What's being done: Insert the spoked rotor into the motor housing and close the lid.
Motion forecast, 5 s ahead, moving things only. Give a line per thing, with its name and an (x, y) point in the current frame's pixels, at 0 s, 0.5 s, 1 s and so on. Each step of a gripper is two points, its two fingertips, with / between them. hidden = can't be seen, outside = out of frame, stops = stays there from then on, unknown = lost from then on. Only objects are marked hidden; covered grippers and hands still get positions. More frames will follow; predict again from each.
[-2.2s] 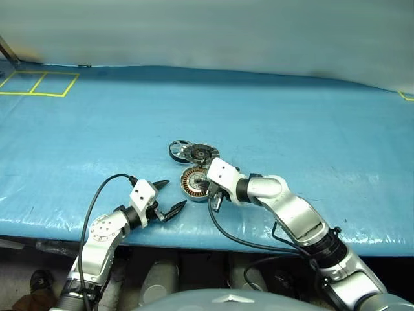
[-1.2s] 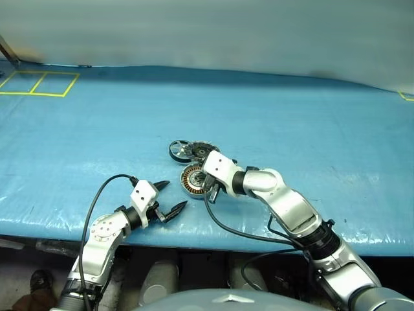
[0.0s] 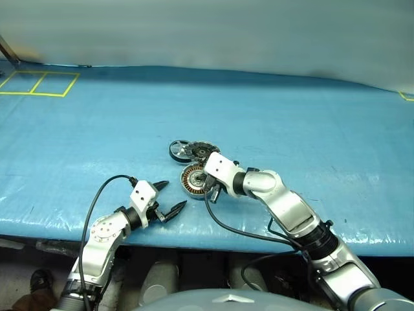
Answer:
spoked metal rotor: (182, 151) (182, 151) (182, 151) (181, 151) (180, 151) (180, 151) (178, 152) (171, 154) (159, 163) (164, 172) (182, 171)
left gripper: (169, 181)/(187, 200) (166, 180)/(184, 199) (158, 176)/(177, 194) (157, 151)/(171, 170) (166, 132)/(175, 153) (174, 132)/(181, 153) (176, 140)/(180, 161) (169, 140)/(172, 159) (156, 148)/(158, 169) (161, 157)/(162, 178) (179, 155)/(178, 177)
right gripper: (197, 178)/(200, 176) (197, 178)/(199, 175) (197, 179)/(199, 177) (203, 174)/(205, 171) (209, 173)/(211, 169) (208, 182)/(213, 172) (210, 180)/(216, 170) (212, 179)/(218, 170) (214, 183)/(220, 174) (216, 185)/(222, 177) (218, 188)/(224, 180)

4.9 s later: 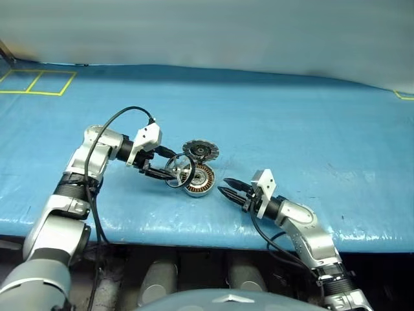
spoked metal rotor: (180, 170) (188, 172) (192, 168) (194, 171) (196, 176) stops
left gripper: (177, 155)/(177, 177) (186, 155)/(185, 177) (190, 153)/(189, 174) (193, 153)/(191, 176) (196, 154)/(193, 178) (193, 151)/(190, 178) (182, 166)/(184, 193) (181, 166)/(185, 193) (182, 168)/(187, 194) (175, 166)/(184, 190) (173, 167)/(184, 189)
right gripper: (217, 187)/(223, 179) (220, 190)/(226, 183) (220, 190)/(227, 183) (221, 190)/(227, 183) (222, 190)/(228, 183) (223, 189)/(229, 182) (217, 172)/(219, 170) (206, 174)/(208, 171) (199, 174)/(201, 172) (193, 170)/(195, 168) (191, 168)/(193, 167)

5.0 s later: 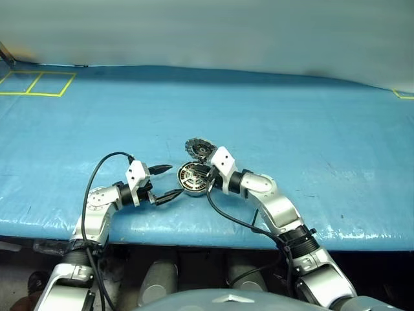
round silver motor lid: (202, 150) (204, 151) (203, 151) (204, 152) (200, 154) (193, 175) (193, 177) (194, 176) stops
left gripper: (173, 167)/(184, 189) (171, 167)/(183, 189) (171, 166)/(182, 189) (167, 165)/(180, 186) (166, 167)/(179, 189) (165, 167)/(178, 188) (163, 167)/(176, 188) stops
right gripper: (191, 168)/(193, 167) (191, 170)/(193, 168) (222, 172)/(224, 170) (217, 141)/(219, 139) (197, 141)/(199, 139) (189, 173)/(191, 171) (187, 180)/(190, 175) (185, 183)/(193, 166) (184, 181)/(195, 160) (186, 182)/(195, 162) (187, 183)/(195, 163)

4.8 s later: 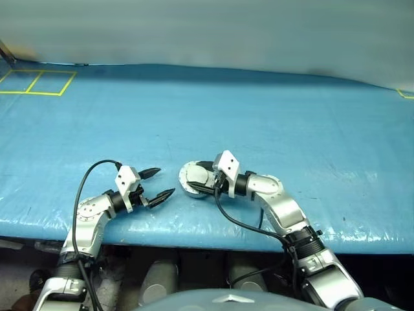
left gripper: (161, 169)/(175, 189) (161, 169)/(175, 189) (162, 169)/(176, 188) (171, 170)/(177, 179) (181, 172)/(182, 174) (186, 174)/(188, 176) (188, 174)/(190, 176) (188, 174)/(190, 176) (188, 174)/(189, 176) (187, 174)/(188, 176) (177, 161)/(180, 163)
right gripper: (187, 183)/(195, 163) (187, 183)/(195, 164) (187, 184)/(195, 163) (188, 184)/(195, 163) (188, 184)/(195, 163) (189, 184)/(197, 163) (195, 183)/(208, 163) (217, 172)/(222, 175) (204, 180)/(210, 185) (207, 178)/(211, 183) (210, 170)/(213, 176)

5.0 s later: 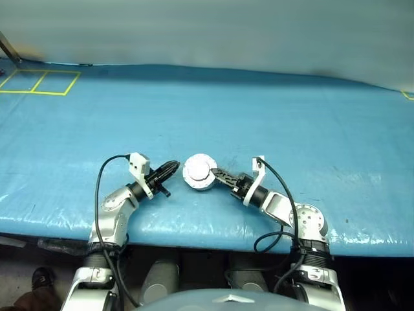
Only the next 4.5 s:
round motor housing with copper coils: (201, 173) (206, 146) (197, 148) (189, 158) (184, 165) (150, 149) (114, 137) (103, 138) (100, 141) (98, 144)
round silver motor lid: (200, 170) (206, 144) (197, 146) (189, 157) (183, 163) (149, 147) (113, 135) (102, 136) (98, 138) (96, 141)
left gripper: (177, 161)/(180, 163) (179, 163)/(188, 165) (187, 152)/(187, 159) (192, 152)/(190, 162) (191, 154)/(190, 164) (154, 137)/(156, 148) (117, 125)/(120, 135) (122, 132)/(130, 144) (147, 143)/(161, 158) (170, 156)/(188, 176)
right gripper: (210, 170)/(213, 176) (218, 144)/(219, 152) (210, 143)/(212, 152) (201, 151)/(204, 159) (200, 150)/(204, 158) (201, 161)/(210, 159) (202, 171)/(214, 161) (207, 169)/(219, 158) (213, 164)/(227, 153) (217, 168)/(234, 151)

